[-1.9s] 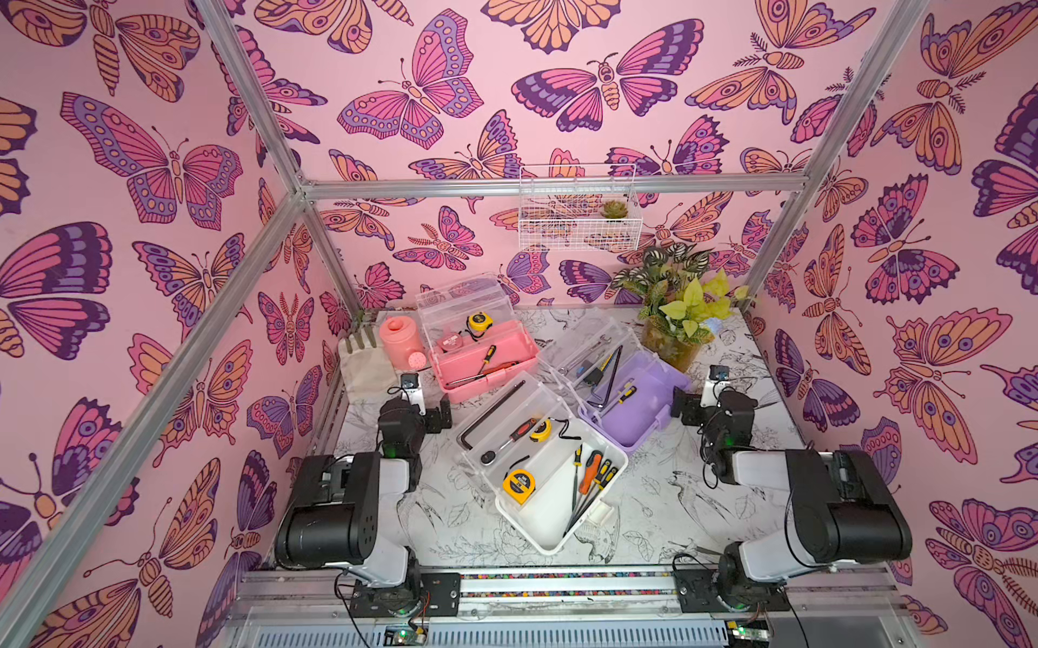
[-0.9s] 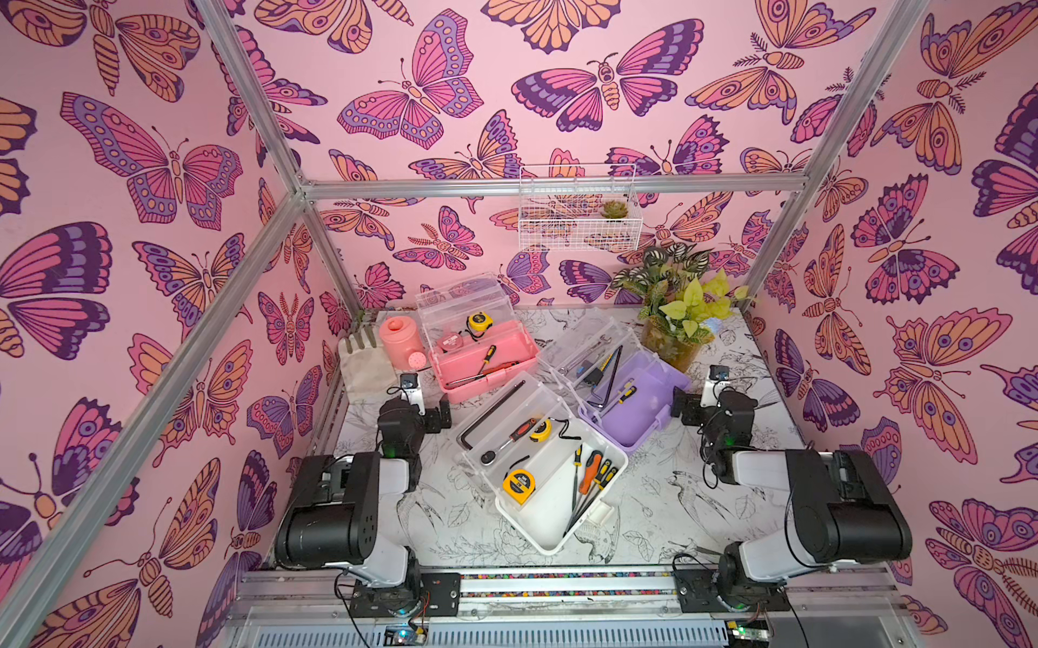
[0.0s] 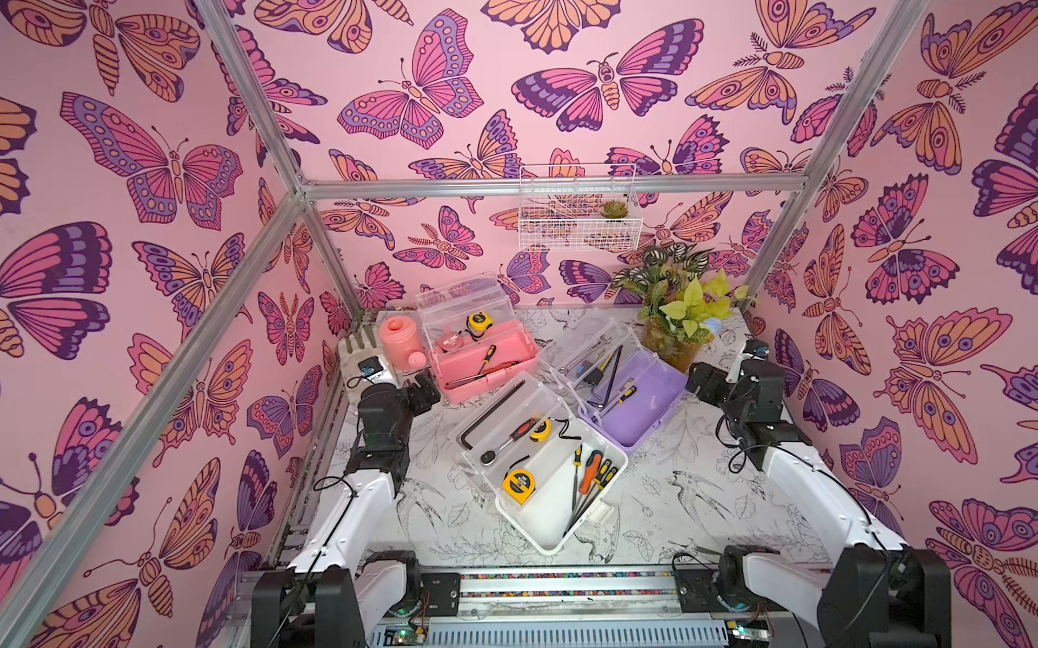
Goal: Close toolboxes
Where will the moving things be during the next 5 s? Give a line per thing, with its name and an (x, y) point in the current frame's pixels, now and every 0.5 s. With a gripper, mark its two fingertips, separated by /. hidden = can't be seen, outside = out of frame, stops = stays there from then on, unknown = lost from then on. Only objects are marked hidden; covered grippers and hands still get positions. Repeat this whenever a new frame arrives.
robot's left gripper: (391, 386)/(426, 370) (412, 423)/(437, 400) (410, 452)/(431, 428) (414, 463)/(433, 440) (416, 466)/(434, 442) (427, 467)/(439, 451) (422, 455)/(433, 439) (429, 446)/(438, 434) (434, 441)/(439, 435) (434, 440)/(436, 438) (422, 442)/(425, 440)
robot's right gripper: (692, 367)/(728, 381) (634, 427)/(656, 430) (619, 456)/(637, 456) (615, 454)/(626, 455) (619, 459)/(624, 460) (612, 456)/(616, 457) (608, 452)/(612, 453) (607, 451)/(611, 452) (607, 451)/(611, 451) (606, 449)/(610, 448) (599, 444)/(602, 444)

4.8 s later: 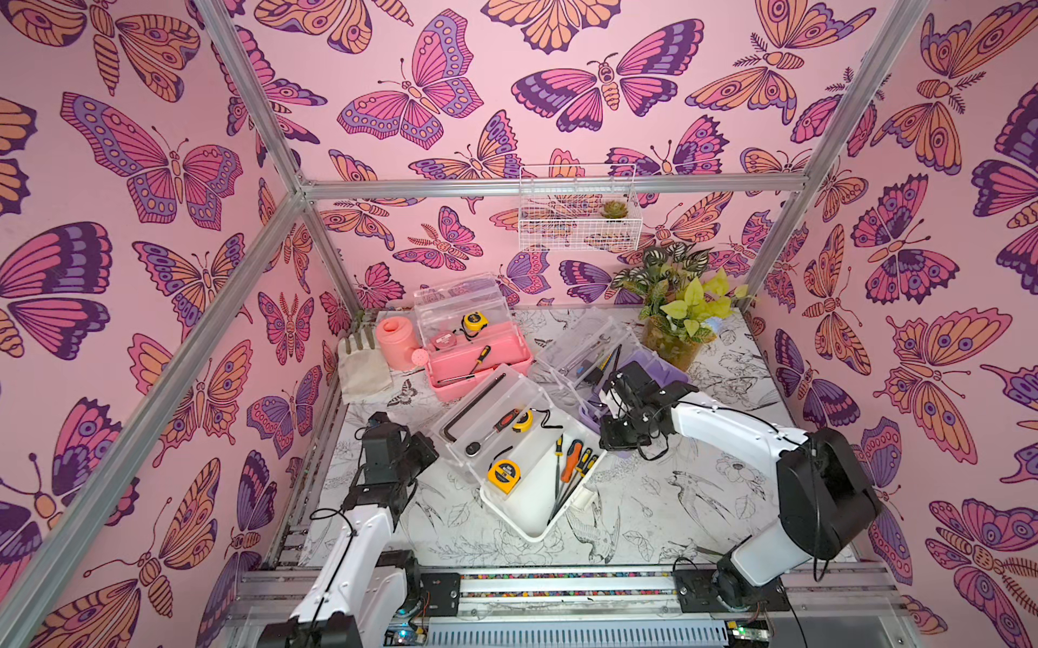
white toolbox with clear lid: (519, 452) (521, 457) (521, 458) (514, 447) (511, 434) (509, 421) (508, 415) (502, 423) (498, 427) stops
robot's left gripper: (425, 442)/(428, 440) (427, 448)/(429, 446) (425, 446)/(428, 445) (422, 436)/(425, 434) (427, 415)/(431, 414) (448, 411)/(452, 411) (481, 432)/(495, 436) (484, 441)/(505, 447) (472, 415)/(502, 415) (456, 403)/(482, 394) (464, 400)/(488, 392)
robot's right gripper: (600, 446)/(604, 445) (603, 444)/(607, 444) (601, 445)/(605, 445) (593, 438)/(596, 438) (581, 421)/(585, 421) (576, 411)/(579, 411) (564, 398)/(567, 399) (550, 404)/(554, 404) (558, 400)/(567, 401) (578, 440)/(589, 440) (557, 458)/(567, 458)

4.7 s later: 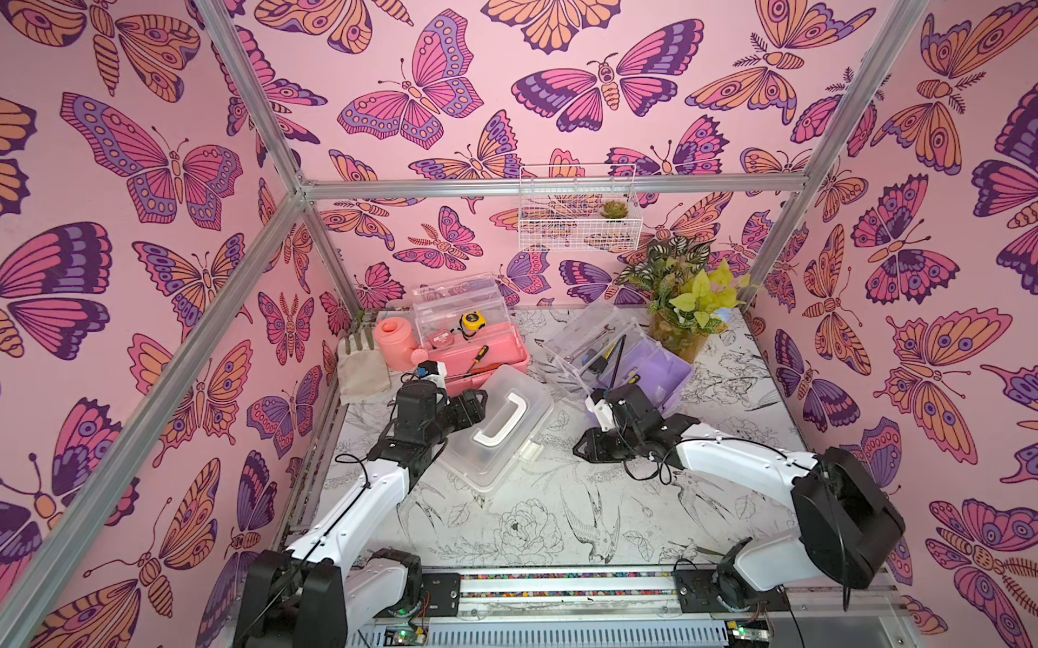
robot's right gripper: (574, 451)/(584, 451) (550, 463)/(560, 463) (536, 451)/(545, 451) (532, 451)/(541, 451) (533, 455)/(541, 455) (549, 455)/(561, 451) (543, 462)/(557, 439) (532, 458)/(543, 433) stops

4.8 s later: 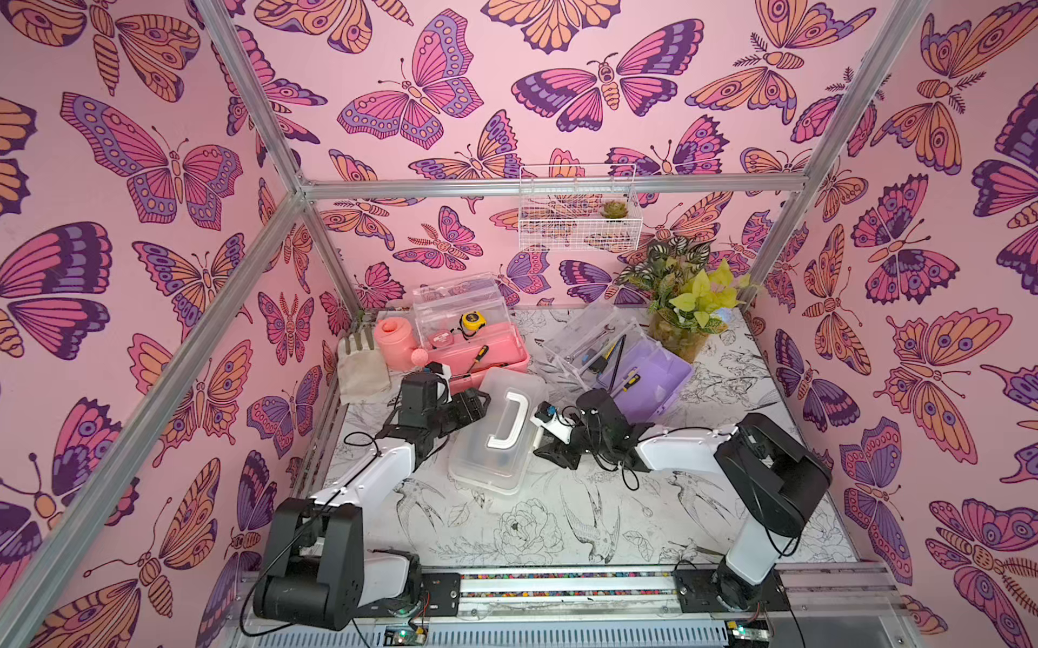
robot's right gripper: (535, 452)/(541, 435) (539, 453)/(546, 436) (541, 450)/(547, 433) (538, 451)/(544, 434) (537, 452)/(543, 435) (536, 452)/(543, 435) (535, 456)/(545, 432) (543, 442)/(559, 430) (535, 427)/(549, 428) (534, 433)/(545, 437) (527, 426)/(534, 430)

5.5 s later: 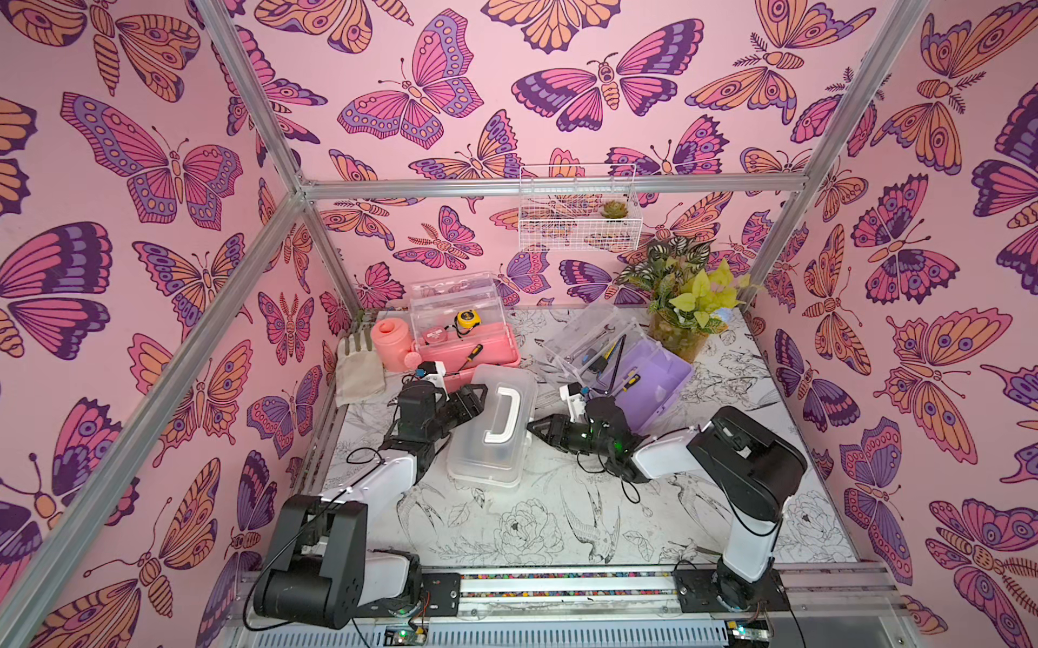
white toolbox with clear lid: (491, 426) (491, 436) (487, 436) (465, 433) (464, 433) (464, 433) (464, 433) (465, 433) (441, 433) (417, 434) (411, 436)
robot's left gripper: (469, 400)/(487, 389) (465, 412)/(488, 401) (445, 406)/(477, 390) (442, 404)/(474, 388) (442, 405)/(474, 388) (448, 408)/(478, 391) (464, 420)/(488, 399) (460, 437)/(486, 413) (424, 438)/(458, 415) (379, 443)/(413, 412) (425, 398)/(462, 377)
robot's right gripper: (527, 427)/(534, 431) (523, 430)/(541, 428) (504, 457)/(523, 450) (472, 459)/(488, 449) (514, 393)/(534, 384) (499, 402)/(517, 393) (498, 419)/(515, 410) (505, 383)/(522, 375) (485, 399)/(499, 391) (502, 407)/(517, 399) (568, 398)/(592, 390)

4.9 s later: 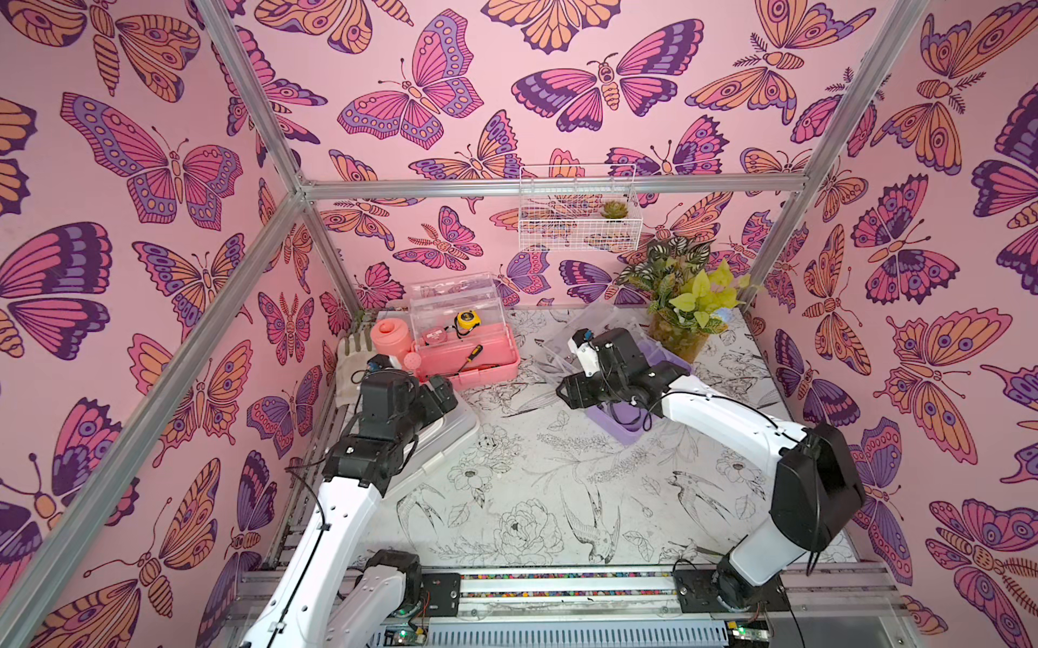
purple toolbox with clear lid: (618, 373) (618, 373) (618, 373) (634, 385) (639, 400) (639, 403) (637, 405) (635, 407) (631, 413) (626, 415) (618, 405)
robot's left gripper: (411, 405)/(448, 382) (478, 395)/(513, 379) (504, 401)/(534, 383) (514, 405)/(535, 388) (530, 403)/(550, 386) (554, 381)/(569, 371) (558, 381)/(569, 375) (560, 373)/(564, 372) (548, 380)/(551, 379) (547, 376)/(550, 376) (538, 357)/(542, 357)
robot's right gripper: (557, 392)/(580, 384) (596, 421)/(619, 412) (606, 432)/(619, 426) (615, 447)/(617, 446) (613, 464)/(630, 458) (659, 414)/(680, 420) (680, 400)/(705, 424) (696, 422)/(715, 440) (703, 441)/(716, 453) (697, 447)/(701, 451) (682, 418)/(685, 421)

